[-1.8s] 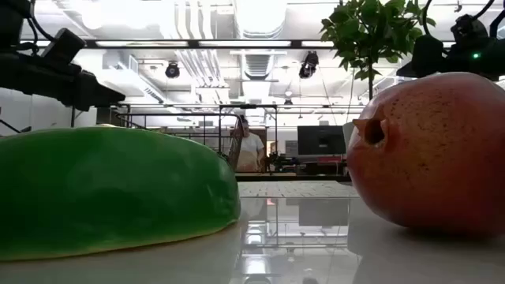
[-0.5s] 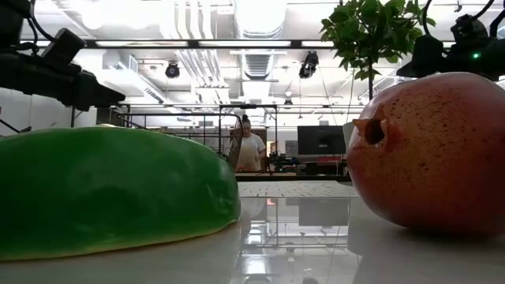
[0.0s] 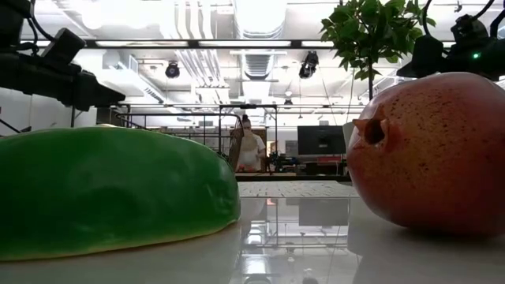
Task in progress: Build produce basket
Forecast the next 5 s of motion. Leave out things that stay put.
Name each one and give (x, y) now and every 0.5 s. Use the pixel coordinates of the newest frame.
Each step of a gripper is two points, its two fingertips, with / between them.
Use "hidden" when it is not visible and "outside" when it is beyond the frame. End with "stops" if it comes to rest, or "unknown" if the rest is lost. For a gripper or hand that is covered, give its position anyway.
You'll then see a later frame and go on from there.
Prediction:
robot's left gripper: (123, 103)/(123, 103) (124, 102)/(124, 102) (116, 6)/(116, 6) outside outside outside (175, 9)/(175, 9) (132, 13)/(132, 13) (43, 70)/(43, 70) (46, 112)/(28, 102) (55, 148)/(30, 150)
robot's right gripper: (392, 86)/(413, 91) (392, 86)/(413, 91) (377, 63)/(385, 81) (371, 59)/(379, 75) (371, 65)/(383, 81) (371, 45)/(375, 68) (365, 2)/(356, 32) outside outside/(325, 9) outside/(325, 10) outside/(325, 11)

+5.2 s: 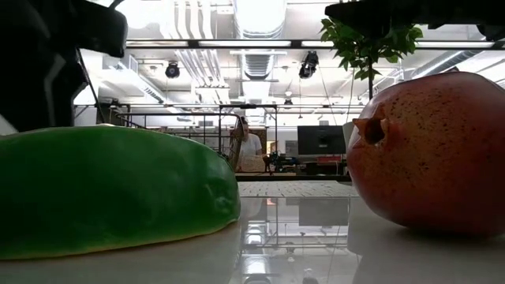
yellow pear: (104, 156) (111, 155) (117, 156) (140, 119) (164, 83) (188, 46) (185, 114) hidden hidden hidden hidden
robot's left gripper: (69, 148)/(50, 150) (88, 160)/(81, 163) (86, 172)/(82, 174) (88, 142)/(84, 141) (114, 39)/(109, 25) (167, 46)/(170, 39) (169, 109)/(172, 107) (167, 150)/(169, 149) (173, 154)/(175, 153) (177, 154)/(181, 153) (186, 146)/(189, 146)
robot's right gripper: outside/(325, 12) outside/(325, 12) outside/(325, 14) outside/(325, 15) outside/(325, 16) outside/(325, 19) (339, 2)/(325, 23) (337, 10)/(325, 30) stops

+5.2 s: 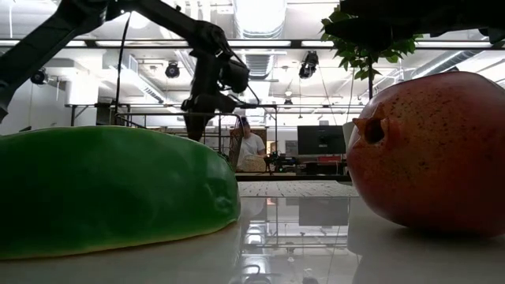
yellow pear: hidden (202, 158) (208, 160) (209, 161) stops
robot's left gripper: (191, 142)/(194, 142) (206, 115)/(207, 114) (214, 134)/(214, 134) (209, 147)/(209, 147) (211, 147)/(211, 147) (219, 130)/(219, 130) (238, 54)/(238, 54) outside outside outside outside
robot's right gripper: (337, 11)/(325, 31) (338, 14)/(326, 34) (339, 18)/(326, 39) (339, 20)/(326, 40) (339, 20)/(326, 40) (339, 21)/(327, 40) (342, 25)/(329, 49) outside/(350, 3) outside outside outside/(406, 83)

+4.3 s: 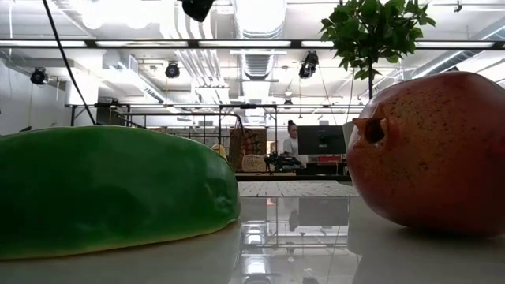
red pomegranate: (439, 155) (439, 155) (439, 155) (437, 155) (432, 155) (410, 133) (311, 36) (248, 16) (225, 22) (223, 24) (223, 25)
robot's right gripper: outside outside/(407, 47) outside/(402, 98) outside/(385, 118) (467, 108)/(386, 134) (445, 101)/(378, 122) outside/(296, 20) outside/(264, 19) (234, 1)/(243, 28) stops

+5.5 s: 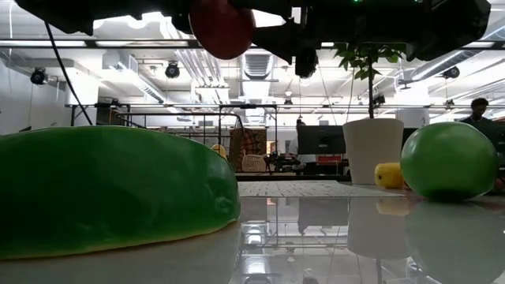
red pomegranate: (223, 27) (211, 68) (199, 109) (192, 134) hidden hidden hidden hidden hidden hidden hidden
robot's left gripper: outside outside (213, 70)/(213, 70) (204, 123)/(204, 123) (196, 141)/(196, 141) (195, 140)/(198, 141) (194, 114)/(197, 115) (203, 70)/(203, 67) (197, 13)/(194, 8) (208, 7)/(204, 2) (211, 11)/(208, 6)
robot's right gripper: (233, 2)/(243, 32) outside/(245, 35) outside/(264, 32) (250, 9)/(262, 42) (250, 9)/(262, 42) (250, 9)/(262, 42) (250, 10)/(262, 42) (251, 19)/(261, 51) (269, 21)/(272, 70) (441, 55)/(418, 82) (469, 69)/(426, 90)

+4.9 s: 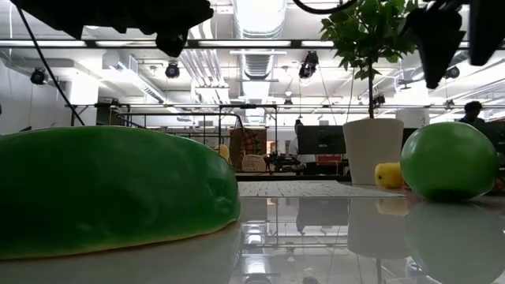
green apple: (449, 162) (446, 161) (412, 160) (383, 160) (375, 160) (371, 160) (363, 161) (372, 159) (361, 159) (350, 159) (348, 159)
robot's left gripper: (210, 12)/(208, 7) (211, 8)/(209, 3) (211, 6)/(209, 1) (216, 21)/(214, 16) (259, 19)/(257, 13) (314, 18)/outside (331, 74)/(348, 56) (300, 102)/(306, 92) (302, 107)/(308, 96) (295, 124)/(299, 122) (293, 131)/(299, 131)
robot's right gripper: (476, 65)/(432, 87) (479, 124)/(436, 134) (463, 153)/(427, 164) (424, 129)/(397, 143) (396, 121)/(379, 137) (411, 59)/(389, 84) (447, 52)/(412, 79) (425, 106)/(388, 117) (412, 126)/(365, 124) (387, 133)/(347, 127) (381, 150)/(338, 138)

